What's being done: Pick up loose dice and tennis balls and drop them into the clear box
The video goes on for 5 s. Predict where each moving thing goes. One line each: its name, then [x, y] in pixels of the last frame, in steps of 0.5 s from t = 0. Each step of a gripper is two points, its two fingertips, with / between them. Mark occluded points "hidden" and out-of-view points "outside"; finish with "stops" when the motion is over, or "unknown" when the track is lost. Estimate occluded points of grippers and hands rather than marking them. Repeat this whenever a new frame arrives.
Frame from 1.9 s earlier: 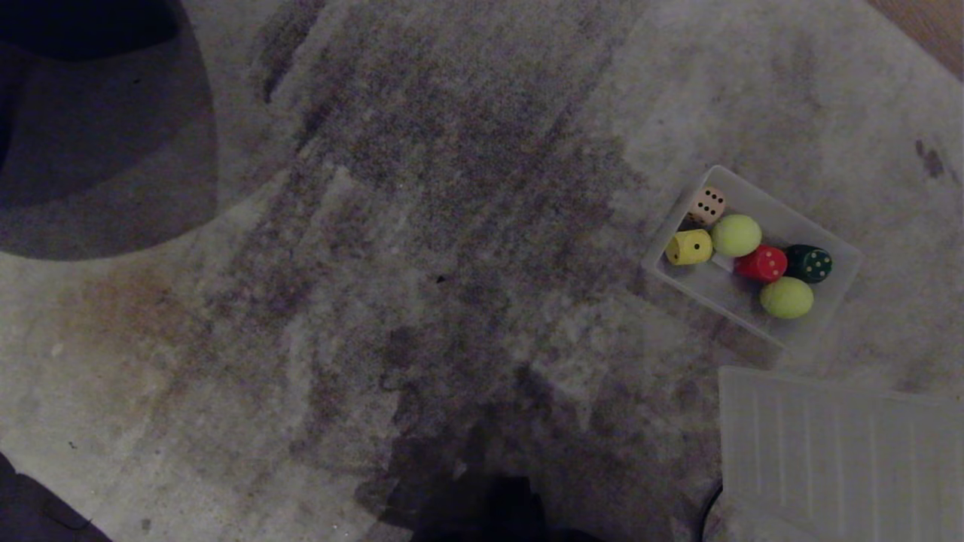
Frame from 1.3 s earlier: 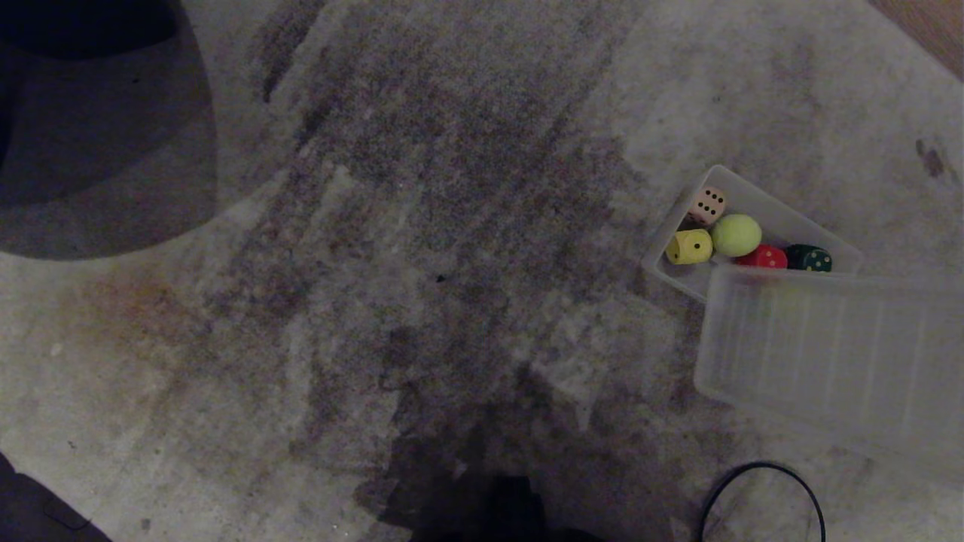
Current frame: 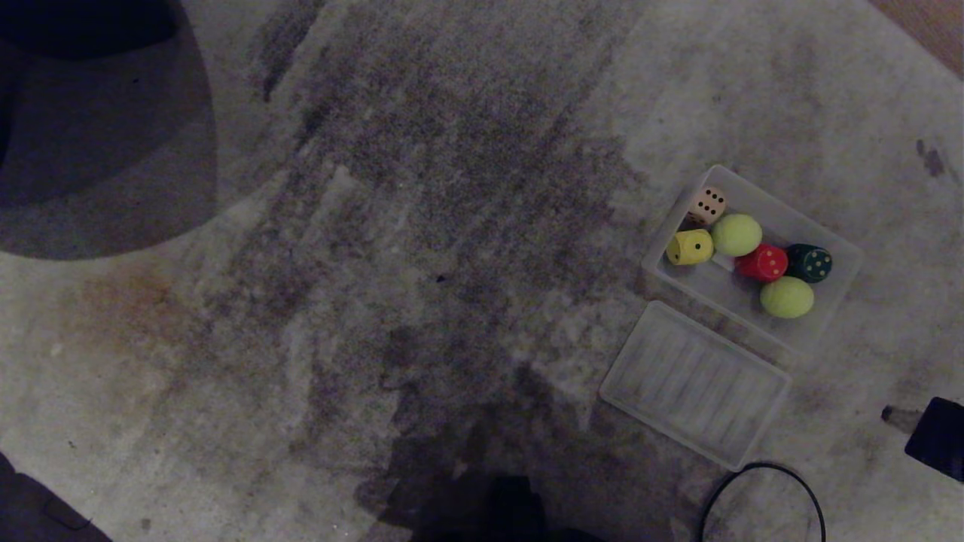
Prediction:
robot's right gripper: [896, 413]/[898, 414] [852, 434]/[854, 435] [806, 409]/[818, 414] [767, 401]/[816, 410] [759, 400]/[819, 411] [749, 389]/[811, 400] [747, 392]/[809, 404] [757, 394]/[786, 399] [762, 378]/[763, 379] [755, 355]/[764, 358] [737, 345]/[771, 355]

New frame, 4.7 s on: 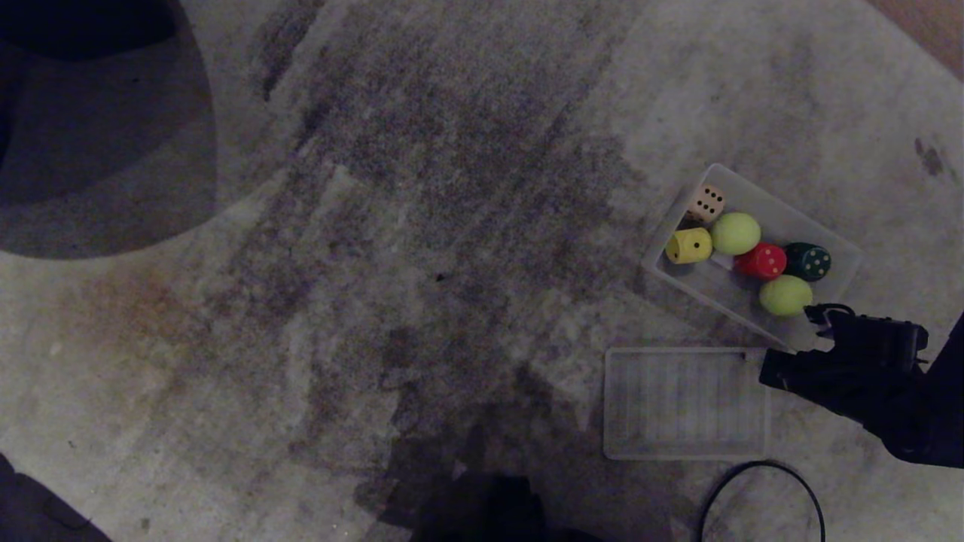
translucent plastic lid: [687, 403] [679, 387] [672, 370] [669, 352] [655, 328] [691, 297] [736, 285] [767, 279] [770, 271] [769, 261] [765, 270]
robot's right gripper: [747, 355]/[768, 359] [738, 346]/[771, 356] [753, 354]/[756, 354] [761, 344]/[763, 345] [756, 338]/[759, 338] [808, 323]/[810, 324] [860, 316]/[862, 318] [886, 300]/[888, 301] [875, 287]/[877, 288] [867, 272]/[869, 273] [859, 277]/[861, 279]

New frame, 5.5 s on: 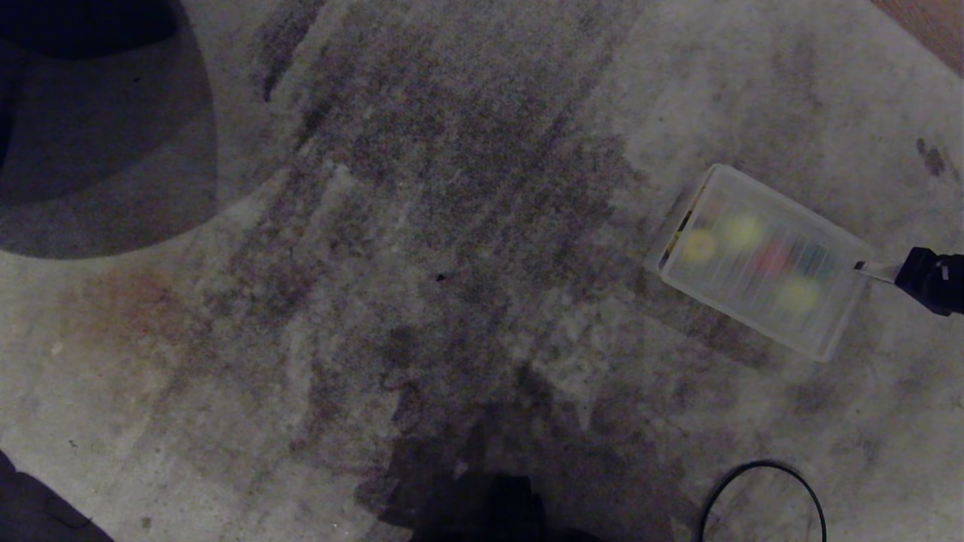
robot's right gripper: [866, 267]/[867, 268] [857, 271]/[870, 280] [862, 261]/[894, 283] [825, 306]/[850, 328] [796, 351]/[797, 351] [768, 361]/[769, 362] [770, 350]/[771, 350] [771, 349]/[772, 349] [765, 353]/[766, 354] [788, 343]/[789, 344] [886, 405]/[887, 405]

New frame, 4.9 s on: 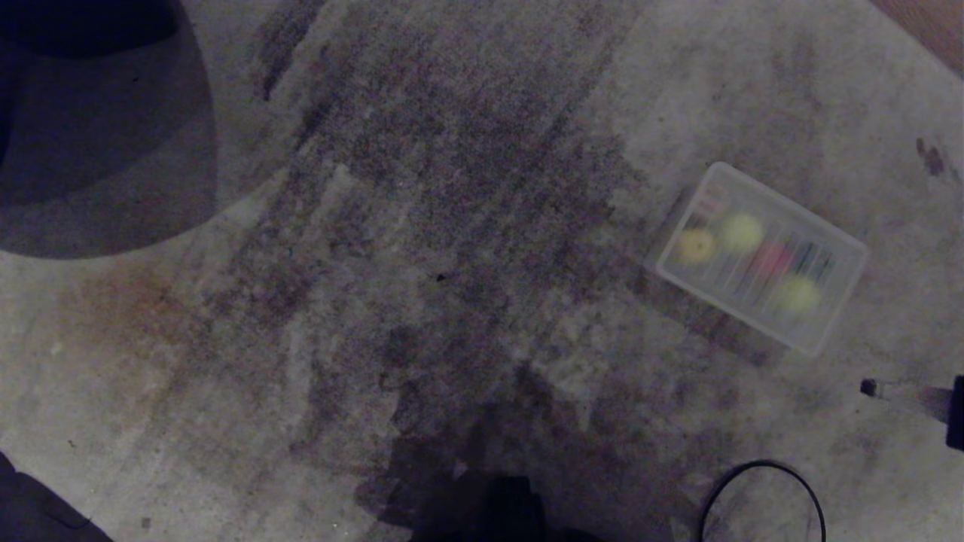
translucent plastic lid: [762, 259] [762, 259] [762, 259] [762, 259] [762, 259] [755, 264] [733, 280] [714, 299] [697, 318] [685, 337] [675, 355]
robot's right gripper: [870, 385]/[871, 385] outside/[958, 540] outside outside stops

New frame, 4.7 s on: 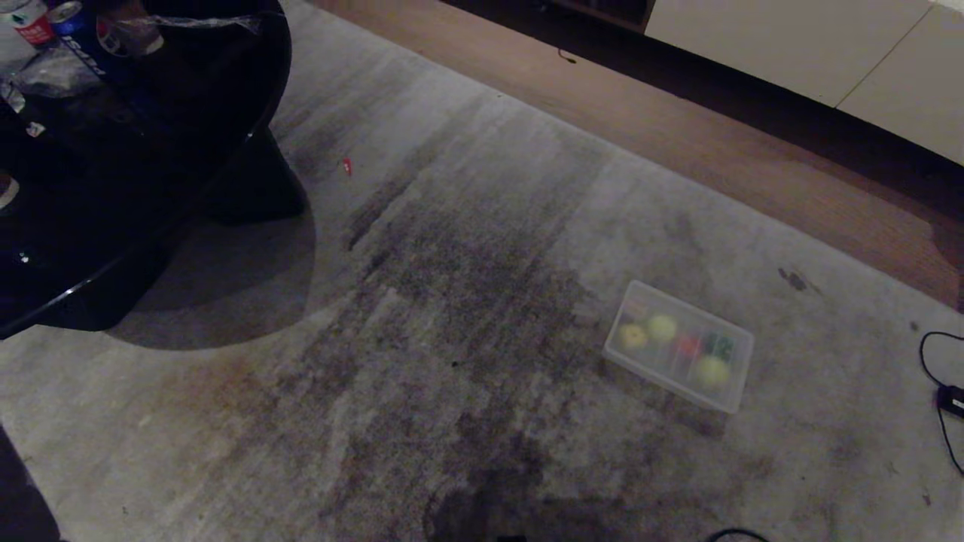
translucent plastic lid: [679, 345] [671, 365] [664, 384] [659, 404] [655, 425] [654, 440] [665, 455] [749, 496] [821, 536] hidden hidden

